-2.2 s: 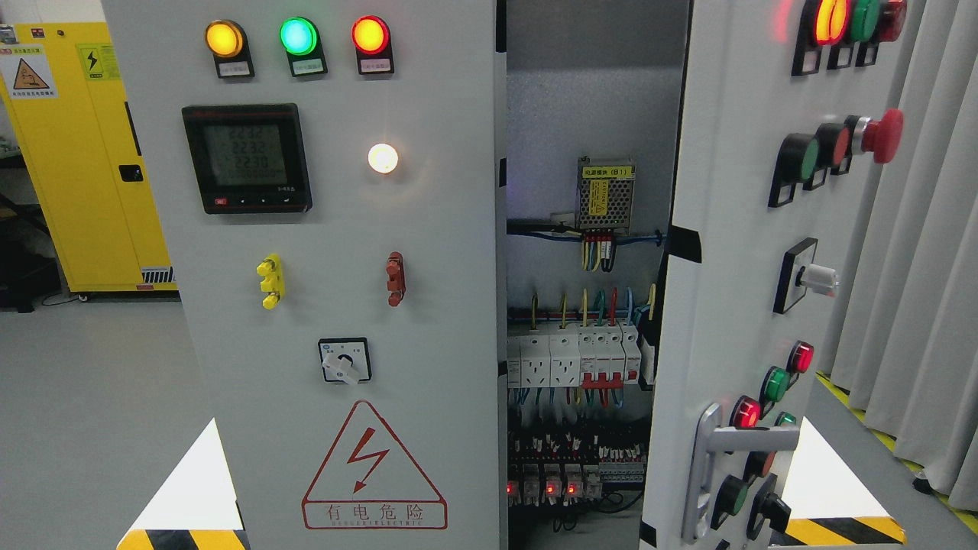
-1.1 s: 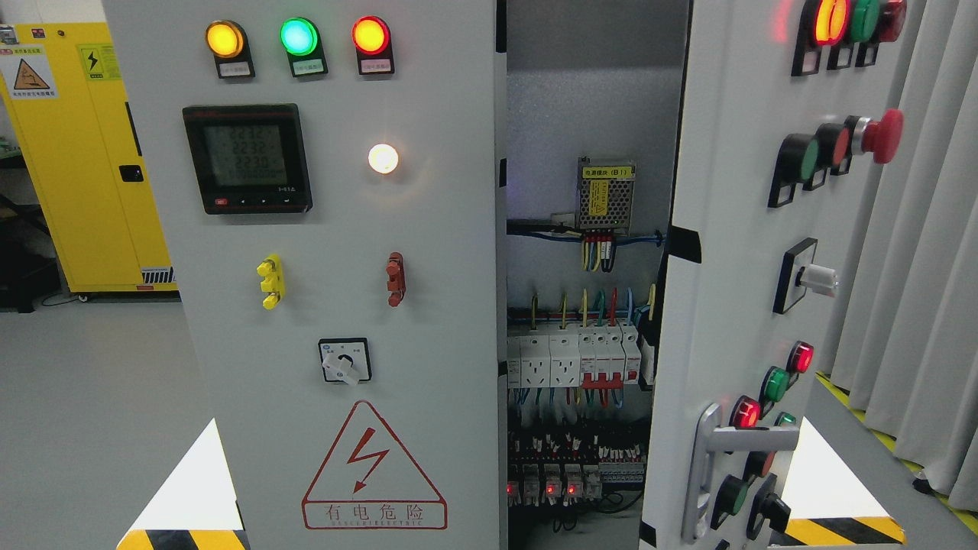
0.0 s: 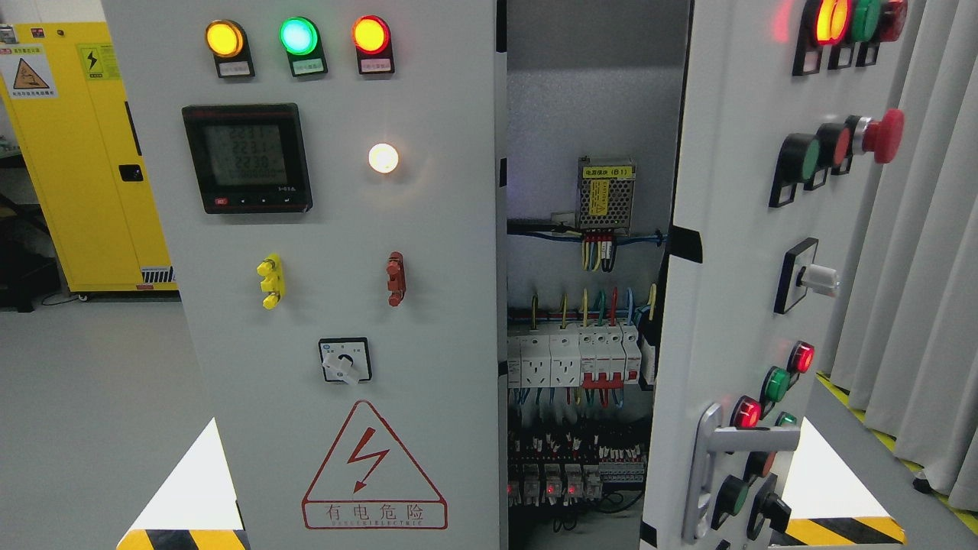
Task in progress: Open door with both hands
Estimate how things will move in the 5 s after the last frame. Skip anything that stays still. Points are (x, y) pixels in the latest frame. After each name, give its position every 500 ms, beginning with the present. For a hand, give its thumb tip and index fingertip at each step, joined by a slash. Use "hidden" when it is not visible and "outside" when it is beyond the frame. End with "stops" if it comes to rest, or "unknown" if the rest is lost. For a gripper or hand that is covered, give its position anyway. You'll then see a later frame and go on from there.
grey cabinet door with handle and buttons: (764, 272) (764, 272) (764, 272) (764, 272) (764, 272) (764, 272) (764, 272) (779, 273) (805, 274) (833, 276) (860, 279)
left robot hand: outside outside outside (287, 440)/(447, 435) (364, 362)/(511, 374) (441, 285)/(574, 312) (533, 241)/(657, 278) (597, 222)/(718, 269) (643, 221)/(764, 278) (698, 227)/(823, 288) (761, 239)/(891, 299)

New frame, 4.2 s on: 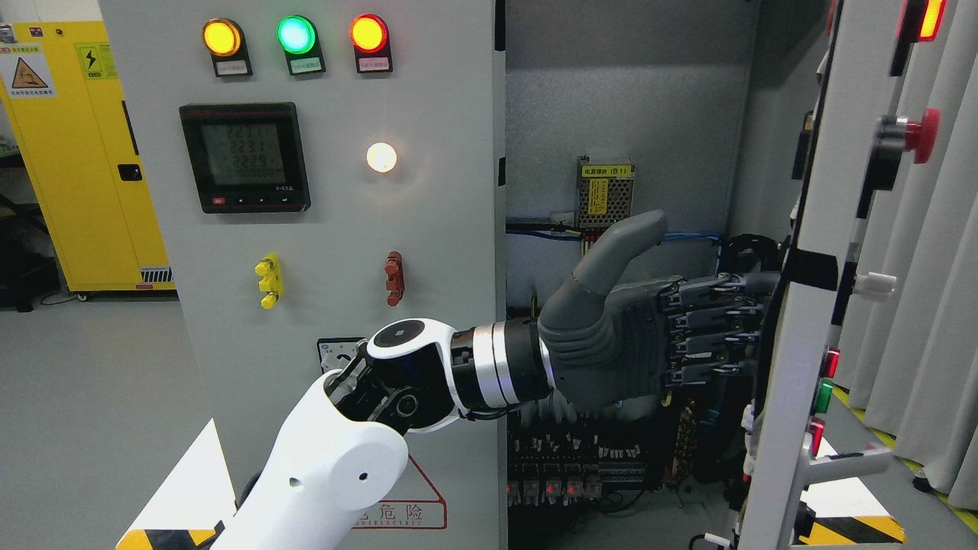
grey cabinet door with handle and buttons: (816, 275) (844, 278) (872, 280) (891, 283) (898, 286) (904, 289) stops
left robot hand: (662, 220)/(782, 281) (724, 232)/(850, 293) (786, 244)/(918, 304) (847, 240)/(969, 301) (896, 233)/(976, 292) (940, 233)/(976, 291) (970, 229)/(976, 301) (976, 241)/(976, 311) (966, 247)/(976, 315) (952, 251)/(976, 318) (941, 254)/(976, 321)

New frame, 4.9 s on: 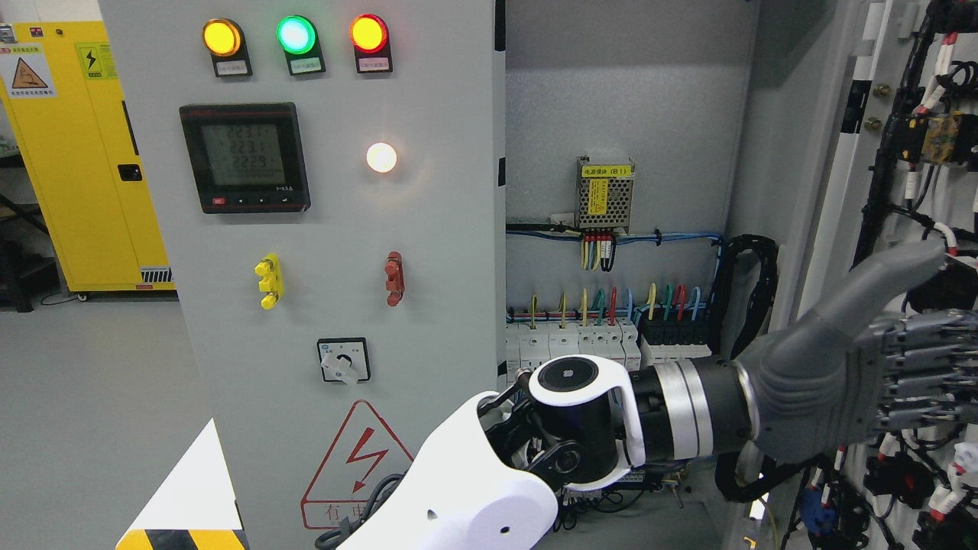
robot's left hand: outside (769, 452) outside outside outside outside outside outside outside outside outside

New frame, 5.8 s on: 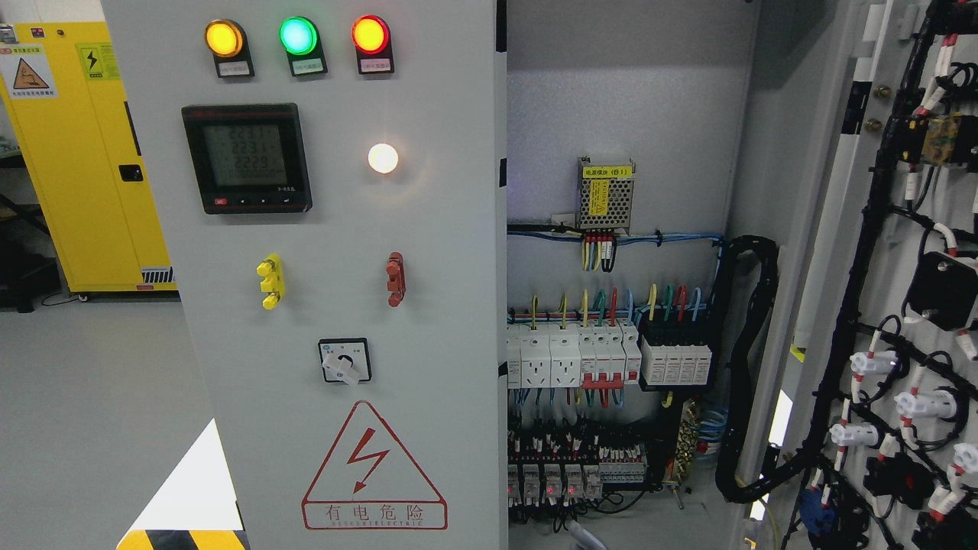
right robot hand: (602, 548)/(570, 524) (596, 461)/(563, 430) (590, 373)/(556, 336) (579, 339)/(543, 310) (568, 306)/(529, 285) (559, 283)/(515, 267) (556, 277)/(501, 263) (555, 280)/(494, 267) (555, 281)/(488, 270) (560, 278)/(486, 270) (564, 274)/(484, 269)

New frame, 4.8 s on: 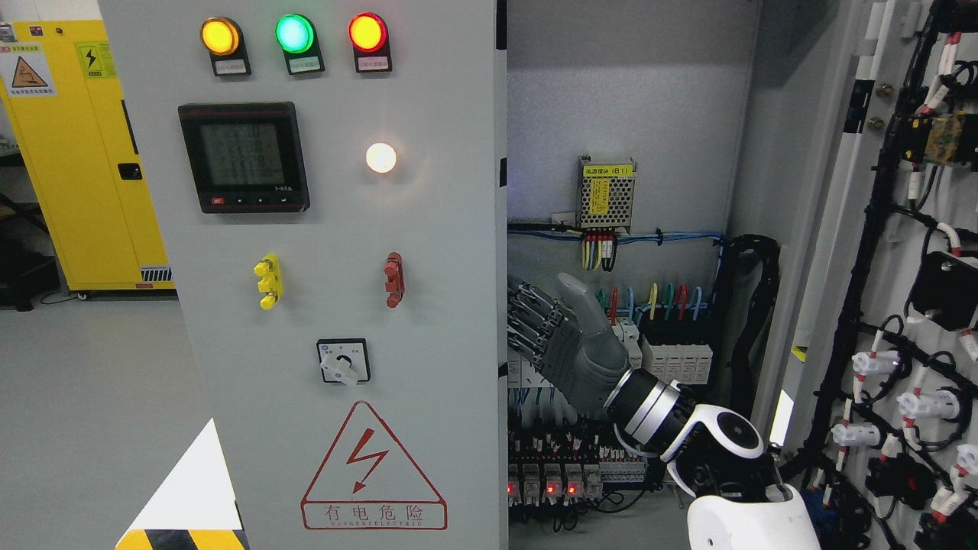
grey cabinet door with meter and warning sign: (327, 275) (325, 275) (306, 275) (287, 275) (128, 290) (87, 293) stops
right robot hand: (562, 277)/(484, 270) (567, 270)/(483, 267) (567, 274)/(484, 273) (567, 278)/(484, 278) (542, 346)/(454, 344) (487, 435)/(396, 433) outside outside outside outside outside

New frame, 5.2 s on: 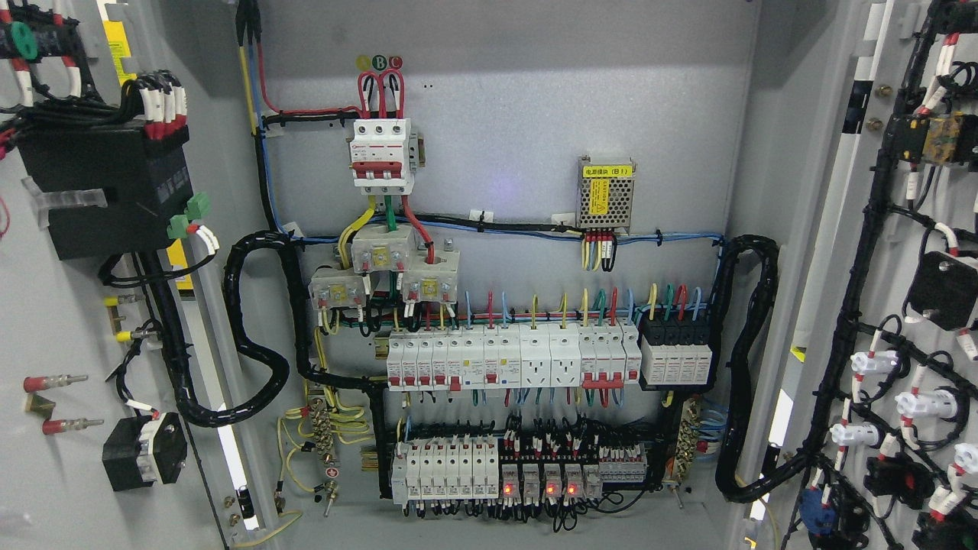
right robot hand: outside outside outside outside outside outside (837, 524)/(819, 513) (890, 522)/(855, 518) (942, 521)/(892, 522) (959, 522)/(915, 515) (972, 541)/(932, 536)

